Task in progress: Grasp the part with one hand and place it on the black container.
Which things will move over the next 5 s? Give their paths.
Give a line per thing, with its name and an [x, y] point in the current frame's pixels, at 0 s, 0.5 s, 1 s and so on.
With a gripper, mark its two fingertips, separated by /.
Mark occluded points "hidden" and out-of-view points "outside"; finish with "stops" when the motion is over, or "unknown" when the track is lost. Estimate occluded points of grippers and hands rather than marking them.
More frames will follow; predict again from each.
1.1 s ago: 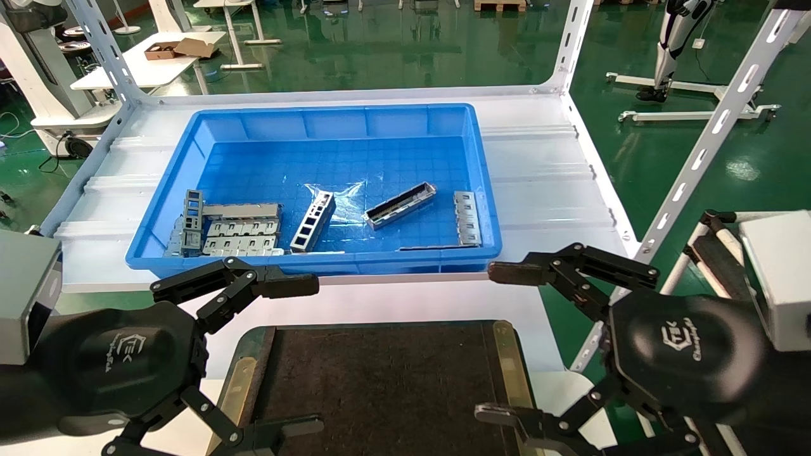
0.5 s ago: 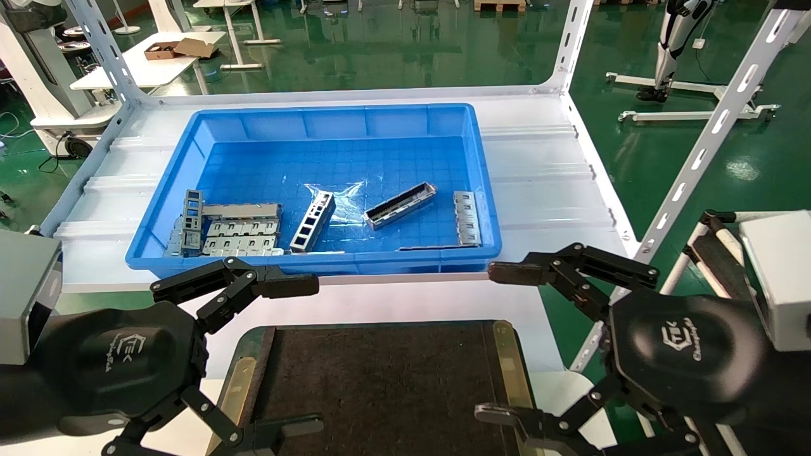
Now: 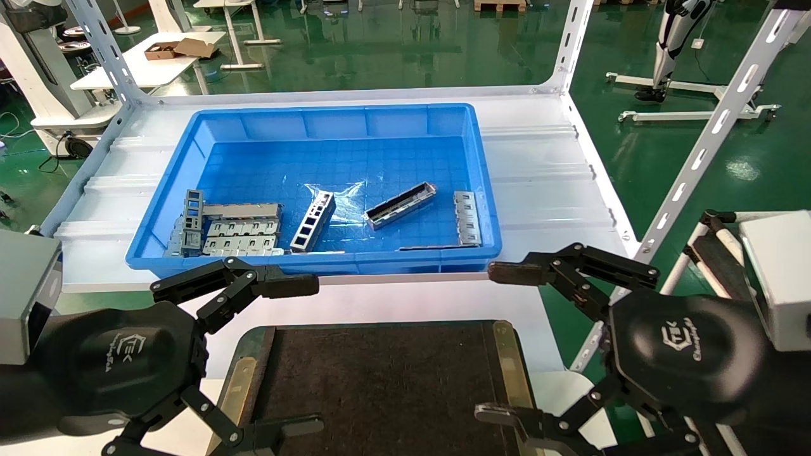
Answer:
robot's left gripper: [309, 404]/[307, 295] [309, 400]/[307, 292] [330, 348]/[317, 258] [366, 262]/[340, 201] [386, 207]/[356, 164] [401, 193]/[370, 159] [400, 207]/[369, 175] [404, 215]/[374, 186] [402, 212]/[378, 190] [396, 210]/[384, 200] [396, 200]/[388, 193]
robot's right gripper: [529, 400]/[531, 290] [529, 400]/[531, 290] [530, 400]/[531, 290] [530, 400]/[531, 290] [530, 400]/[531, 290] [530, 400]/[531, 290] [530, 400]/[531, 290] [528, 397]/[529, 292] [519, 383]/[521, 300] [509, 357]/[511, 318] [507, 342]/[508, 332]

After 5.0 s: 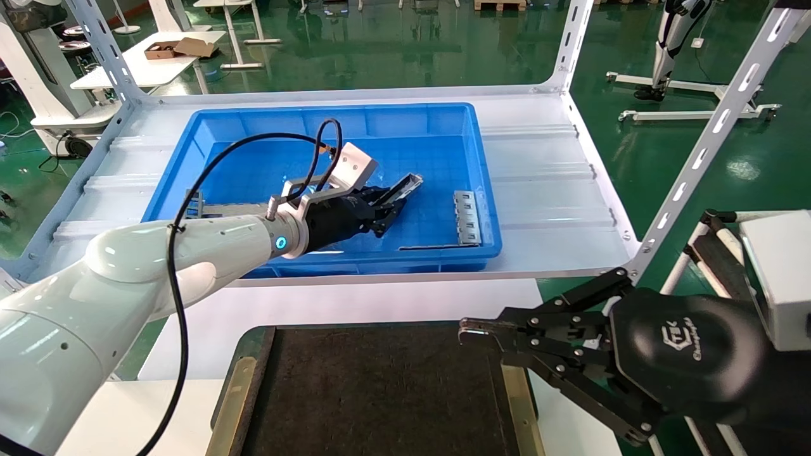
long metal bracket: [392, 198] [393, 172] [371, 243] [357, 312] [375, 373] [379, 375] [383, 371] [389, 370] stops
robot's left gripper: [396, 200]/[388, 193] [395, 185]/[388, 176] [374, 217]/[367, 204] [357, 332]/[351, 318] [375, 394]/[367, 385] [382, 374]/[373, 371] [386, 368]/[376, 368] [388, 368]/[379, 369] [388, 367]/[376, 368] [393, 361]/[369, 359] [374, 381]/[340, 360]
robot's right gripper: [507, 342]/[508, 332] [507, 340]/[508, 334] [507, 340]/[508, 334] [507, 340]/[508, 334] [507, 340]/[508, 334] [507, 340]/[508, 334] [507, 340]/[508, 334] [507, 340]/[508, 334] [507, 343]/[508, 331] [510, 362]/[512, 315] [521, 387]/[523, 297]

